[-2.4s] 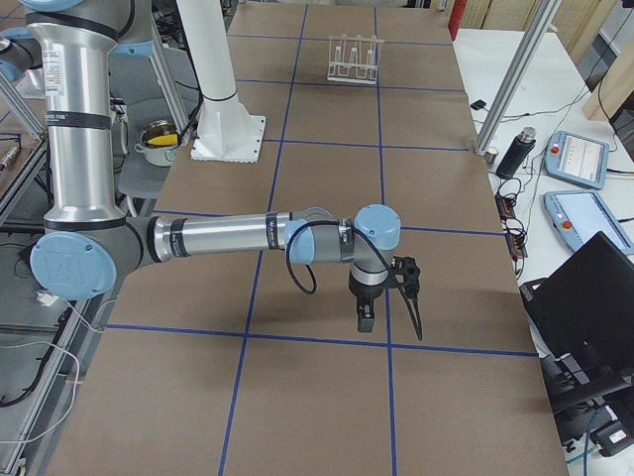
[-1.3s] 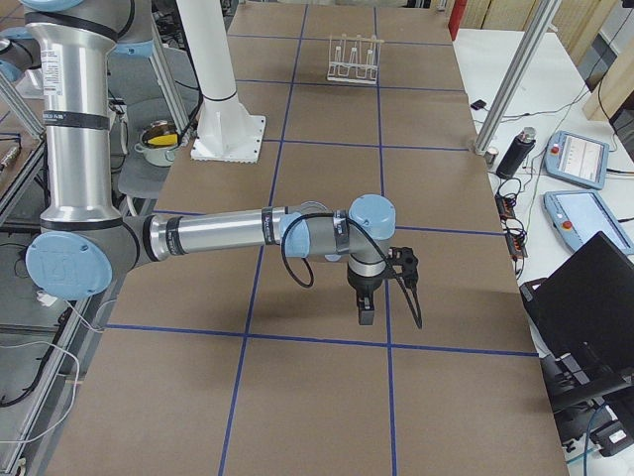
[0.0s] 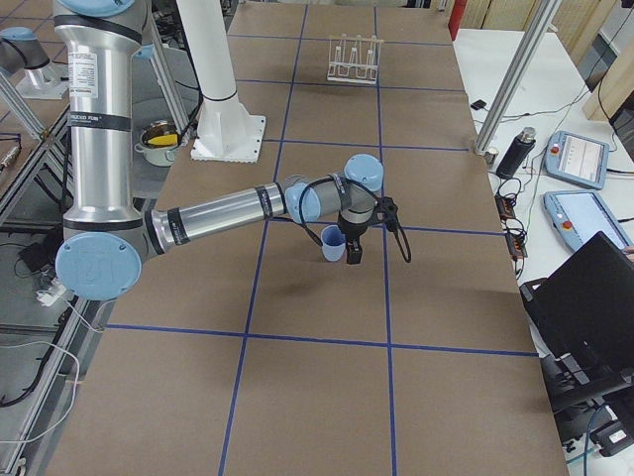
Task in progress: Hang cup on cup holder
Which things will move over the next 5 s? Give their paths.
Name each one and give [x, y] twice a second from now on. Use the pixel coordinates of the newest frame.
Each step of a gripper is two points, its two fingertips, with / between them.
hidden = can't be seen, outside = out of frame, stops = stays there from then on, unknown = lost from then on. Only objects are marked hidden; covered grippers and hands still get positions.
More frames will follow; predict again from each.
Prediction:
light blue cup: [333, 243] [333, 243] [333, 243] [333, 243] [333, 234] [335, 216] hidden [353, 108] [342, 93] [321, 63] [313, 53]
robot's left gripper: outside outside outside outside outside outside outside outside/[367, 3] [364, 17]/[369, 12] [352, 23]/[358, 10] [332, 41]/[336, 20]
robot's right gripper: [344, 233]/[349, 261] [334, 227]/[340, 254] [331, 233]/[335, 260] [332, 240]/[336, 266] [332, 245]/[335, 262] [334, 234]/[334, 235] [347, 183]/[347, 184] [356, 138]/[357, 139] [344, 106]/[344, 108] [322, 75]/[322, 77] [307, 60]/[307, 61]

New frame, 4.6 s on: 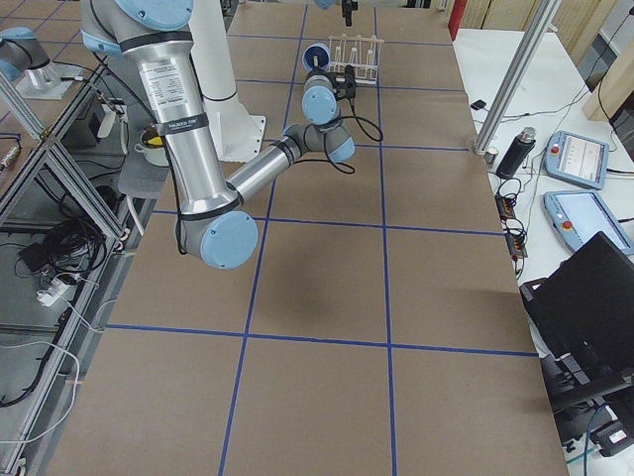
light blue cup: [316, 57] [312, 52] [308, 48] [304, 44] [304, 44] [303, 44] [303, 43] [302, 43] [306, 44] [325, 50] [346, 44]
robot's left gripper: [349, 26]/[354, 12] [328, 42]/[333, 20] [318, 43]/[325, 18] [312, 48]/[320, 23] [307, 48]/[316, 24] [305, 49]/[313, 24] [302, 46]/[308, 26] [301, 43]/[307, 25] [302, 44]/[307, 27] [323, 49]/[327, 33] [359, 38]/[360, 26]
robot's right gripper: [317, 70]/[317, 71] [305, 60]/[306, 61] [304, 59]/[304, 60] [305, 56]/[305, 58] [305, 57]/[305, 59] [304, 57]/[304, 58] [304, 57]/[304, 58] [304, 50]/[306, 65] [305, 55]/[309, 82] [334, 86]/[343, 114] [388, 124]/[400, 152]

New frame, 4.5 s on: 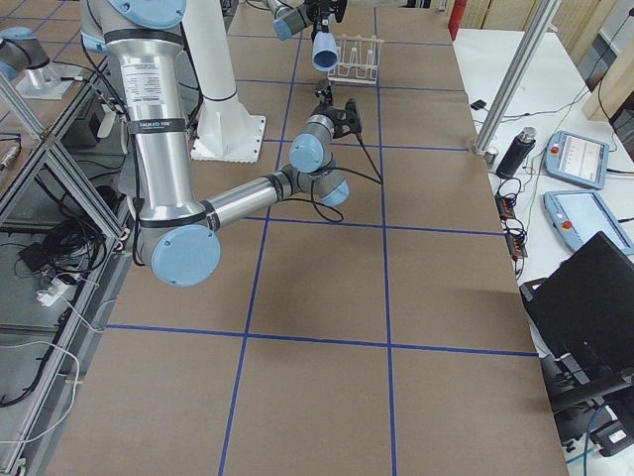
light blue cup: [324, 51] [345, 44] [366, 38] [377, 31] [374, 28] [374, 33] [374, 38] [372, 47] [370, 56] [369, 64] [369, 64]
robot's left gripper: [321, 49]/[325, 33] [357, 39]/[358, 27] [372, 28]/[372, 26] [376, 16]/[375, 22] [373, 15]/[371, 25] [377, 22]/[375, 32] [376, 25]/[374, 34] [376, 28]/[374, 38] [376, 33]/[374, 42] [376, 31]/[373, 44] [380, 23]/[377, 36]
robot's right gripper: [331, 83]/[339, 111] [384, 121]/[396, 150] [425, 172]/[437, 199] [413, 198]/[420, 226] [400, 224]/[409, 250] [387, 238]/[396, 265] stops

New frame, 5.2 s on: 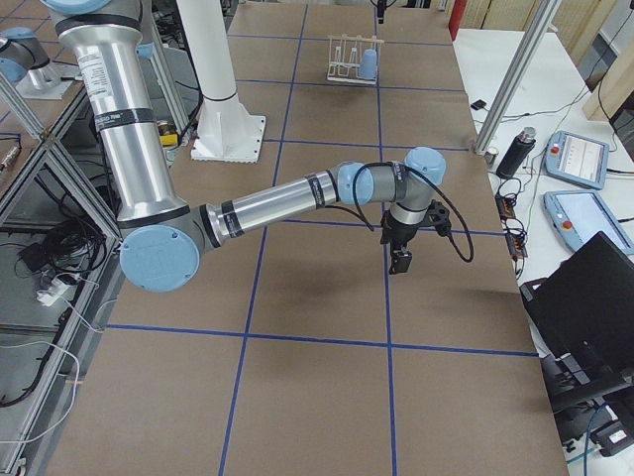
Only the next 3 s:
robot's left gripper: [384, 12]/[381, 24] outside outside outside stops
robot's right gripper: [383, 244]/[392, 272] [371, 260]/[376, 290] [360, 275]/[362, 306] [351, 288]/[352, 321] [350, 293]/[350, 326] stops

